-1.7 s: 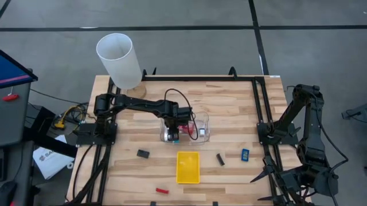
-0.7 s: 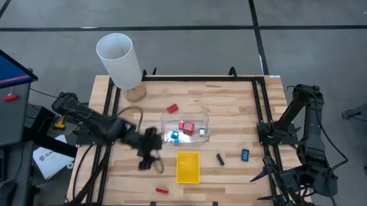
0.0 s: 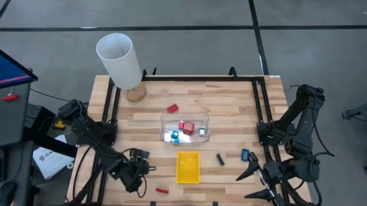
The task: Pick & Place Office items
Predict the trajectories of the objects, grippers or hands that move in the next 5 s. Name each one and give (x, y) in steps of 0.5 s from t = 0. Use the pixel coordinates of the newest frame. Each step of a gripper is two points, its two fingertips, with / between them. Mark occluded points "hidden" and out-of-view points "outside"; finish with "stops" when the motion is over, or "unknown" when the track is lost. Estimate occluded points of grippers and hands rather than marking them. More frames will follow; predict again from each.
black rectangular eraser: (143, 154) hidden hidden hidden hidden hidden (163, 168) (180, 169) (189, 167) (189, 163) (190, 161)
robot's left gripper: (144, 167)/(143, 176) (143, 153)/(141, 163) (141, 142)/(140, 152) (145, 146)/(144, 158) (145, 149)/(144, 160) (148, 156)/(148, 161) (167, 168)/(166, 175) (186, 171)/(184, 178) (193, 163)/(192, 170) (193, 158)/(193, 165) (192, 158)/(192, 165)

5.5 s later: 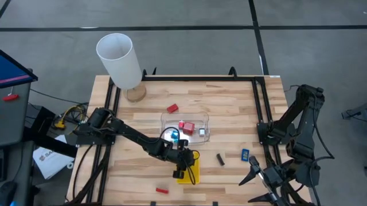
slim red eraser: (162, 191) (162, 191) (162, 191) (162, 191) (162, 191) (162, 191) (162, 190) (168, 186) (183, 170) (189, 166) (189, 173)
robot's left gripper: (192, 158)/(191, 165) (192, 158)/(191, 166) (185, 171)/(182, 179) (163, 188)/(161, 195) (162, 185)/(160, 193) (161, 187)/(159, 195) (161, 186)/(160, 193) (165, 186)/(164, 188) (182, 172)/(182, 175) (188, 164)/(188, 166) (186, 171)/(185, 174)

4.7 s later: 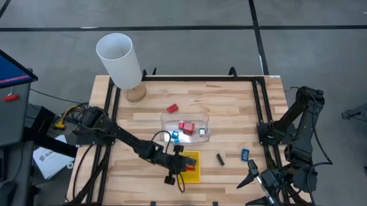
slim red eraser: (189, 168) (190, 175) (192, 178) stops
robot's left gripper: (187, 168)/(186, 171) (187, 170)/(186, 174) (188, 156)/(188, 162) (183, 109)/(186, 120) (188, 96)/(190, 105) (181, 74)/(186, 81) (169, 89)/(173, 95) (169, 97)/(173, 105) (169, 101)/(174, 108) (168, 103)/(173, 110) (168, 106)/(172, 114)
robot's right gripper: (245, 204)/(237, 189) (245, 204)/(237, 188) (245, 204)/(237, 188) (244, 204)/(237, 188) (245, 204)/(238, 188) (247, 205)/(239, 189) (246, 204)/(239, 188) (249, 205)/(241, 190) outside/(245, 193) stops

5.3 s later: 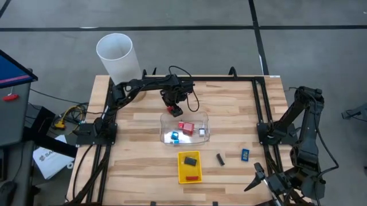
red labelled eraser: (172, 108) (172, 108) (172, 108) (172, 108) (172, 108) (172, 108) (173, 108) (173, 115) (174, 122) (175, 129) (179, 159)
robot's left gripper: (169, 107)/(172, 114) (166, 109)/(169, 117) (168, 103)/(172, 110) (166, 103)/(170, 111) (165, 105)/(168, 113) (169, 105)/(172, 114) (168, 106)/(171, 115) (172, 106)/(173, 111) (174, 106)/(175, 111) (169, 129)/(169, 134) (173, 156)/(173, 162)
robot's right gripper: outside/(245, 191) (250, 205)/(243, 190) (248, 203)/(240, 187) (248, 197)/(241, 181) stops

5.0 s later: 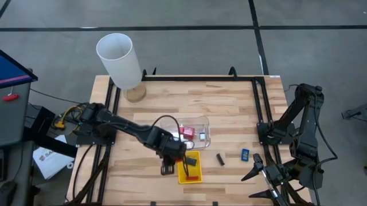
red labelled eraser: (179, 159) (187, 170) (191, 172) stops
robot's left gripper: (173, 156)/(173, 162) (182, 169)/(182, 175) (188, 172)/(188, 178) (188, 166)/(188, 176) (186, 159)/(186, 169) (162, 146)/(162, 155) (159, 157)/(157, 166) (157, 160)/(154, 170) stops
robot's right gripper: (249, 196)/(242, 181) (249, 198)/(242, 182) (249, 198)/(242, 183) (250, 199)/(243, 184) (247, 194)/(241, 179) (225, 174)/(225, 162) (204, 160)/(209, 153) (222, 173)/(229, 167) (223, 166)/(231, 160) (218, 166)/(226, 160) (221, 165)/(225, 162)

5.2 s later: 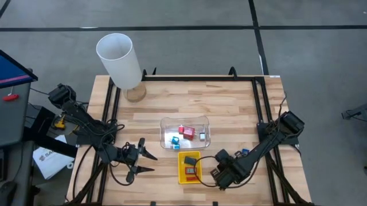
slim black eraser: hidden hidden (207, 170) (194, 169) hidden (194, 171) stops
robot's left gripper: (157, 160)/(154, 170) (157, 160)/(154, 170) (157, 160)/(154, 170) (157, 161)/(154, 171) (156, 161)/(154, 171) (155, 164)/(151, 174) (153, 166)/(149, 176) (153, 162)/(149, 172) (153, 162)/(149, 172) (152, 162)/(149, 173) (151, 164)/(147, 175)
robot's right gripper: (221, 165)/(224, 163) (221, 166)/(222, 165) (211, 176)/(213, 175) (195, 171)/(197, 169) (194, 170)/(196, 167) (213, 158)/(219, 153) (236, 160)/(247, 158) (237, 155)/(247, 155) (239, 156)/(249, 155) (241, 156)/(250, 154) (240, 156)/(245, 155)

